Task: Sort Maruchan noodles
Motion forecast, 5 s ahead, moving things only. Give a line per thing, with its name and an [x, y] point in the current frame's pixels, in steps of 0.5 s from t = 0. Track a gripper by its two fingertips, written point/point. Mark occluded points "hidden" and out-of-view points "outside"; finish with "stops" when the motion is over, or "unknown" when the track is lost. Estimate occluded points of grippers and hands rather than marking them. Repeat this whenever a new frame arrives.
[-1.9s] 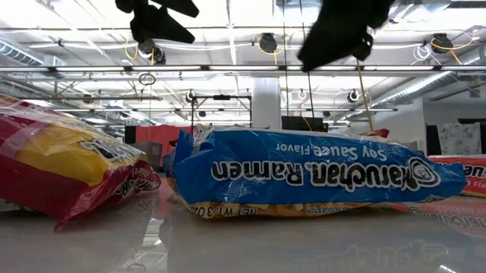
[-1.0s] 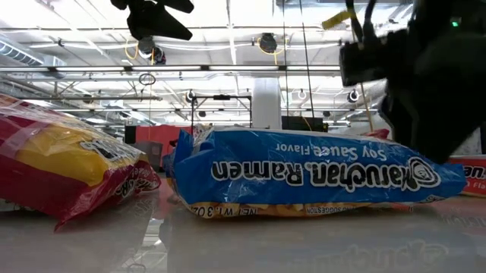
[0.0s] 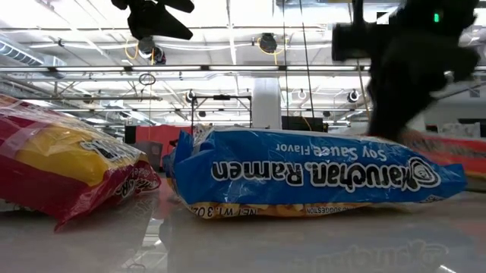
bright red and yellow ramen packet: [444, 161] [382, 112] [319, 63] [282, 29] [282, 18] [282, 6] [281, 2] [281, 0] stops
robot's left gripper: [192, 37]/[192, 11] [192, 36]/[192, 10] [210, 44]/[212, 19] [226, 61]/[228, 47] [260, 85]/[258, 70] [300, 72]/[285, 42] [304, 38]/[279, 4] [304, 27]/outside [298, 8]/outside [300, 2]/outside outside
robot's right gripper: [365, 138]/[365, 138] [285, 3]/[285, 3] outside outside outside outside outside outside outside outside outside

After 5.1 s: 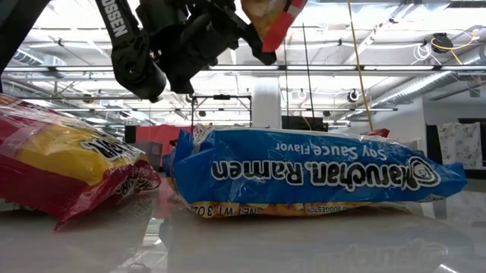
bright red and yellow ramen packet: [277, 0] [283, 0] [290, 14] [289, 31] [289, 48] [264, 55] [212, 66] [175, 94] [147, 120] [142, 114] [134, 118]
robot's left gripper: outside outside [287, 10]/outside [291, 39]/[283, 25] [288, 53]/[281, 40] [271, 65]/[267, 54] [215, 67]/[216, 60] [175, 99]/[179, 95] [146, 124]/[153, 121] [141, 119]/[148, 116] [125, 117]/[134, 114]

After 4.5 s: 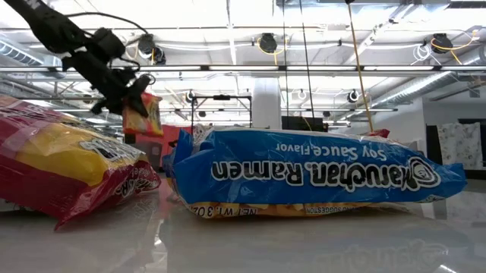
bright red and yellow ramen packet: [142, 114] [134, 118] [126, 121] [125, 123] [125, 125] [129, 128] [140, 140] [140, 140] [126, 136] hidden hidden
robot's left gripper: [141, 119]/[148, 116] [125, 117]/[134, 114] [122, 122]/[132, 120] [121, 124]/[131, 122] [121, 117]/[138, 115] [134, 105]/[148, 104] [157, 105]/[166, 102] [163, 129]/[169, 131] [138, 114]/[151, 121] [96, 110]/[112, 121] [64, 104]/[80, 119]

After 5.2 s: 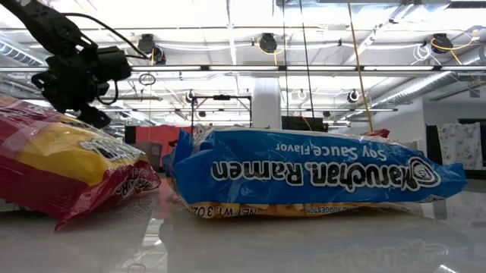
robot's left gripper: [64, 114]/[80, 128] [72, 121]/[88, 133] [86, 128]/[93, 134] [84, 130]/[89, 136] [107, 143]/[112, 148] [110, 118]/[116, 121] [128, 108]/[133, 108] [131, 102]/[135, 99] [140, 59]/[140, 49] [113, 22]/[105, 3] [61, 33]/[30, 6]

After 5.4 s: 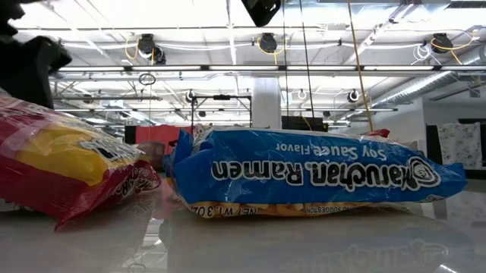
dark red roast beef ramen packet: [57, 158] [58, 157] [65, 154] [70, 148] [116, 102] [128, 76] [138, 65] [143, 58] [137, 53] [128, 47] [121, 35]
robot's left gripper: [54, 113]/outside [67, 134]/[4, 134] [72, 123]/[37, 125] [93, 114]/[92, 115] [131, 44]/[130, 44] [142, 21]/[142, 21] [151, 7]/[151, 7] outside outside outside outside
robot's right gripper: outside outside outside outside outside/[219, 5] outside/[226, 17] outside/[225, 15] outside/[211, 10] outside/[213, 20] [167, 3]/[185, 49] [157, 13]/[171, 53]

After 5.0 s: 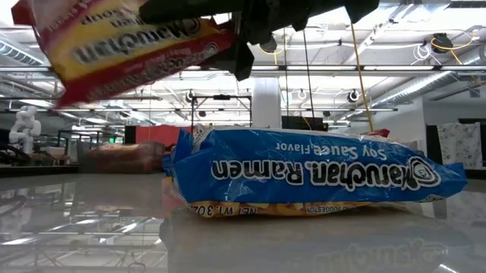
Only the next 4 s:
dark red roast beef ramen packet: [121, 35] [118, 21] [136, 42] [166, 81] [214, 110] [262, 106] [314, 97] [351, 114] [361, 127]
robot's left gripper: outside outside outside outside [168, 22]/[172, 21] [173, 41]/[177, 44] [178, 47]/[181, 46] stops
robot's right gripper: [157, 13]/[171, 53] [157, 6]/[165, 40] [162, 32]/[168, 49] [187, 81]/[192, 89] [226, 115]/[230, 118] [266, 102]/[269, 104] [315, 93]/[321, 94] [349, 110]/[357, 111] [356, 127]/[365, 131]

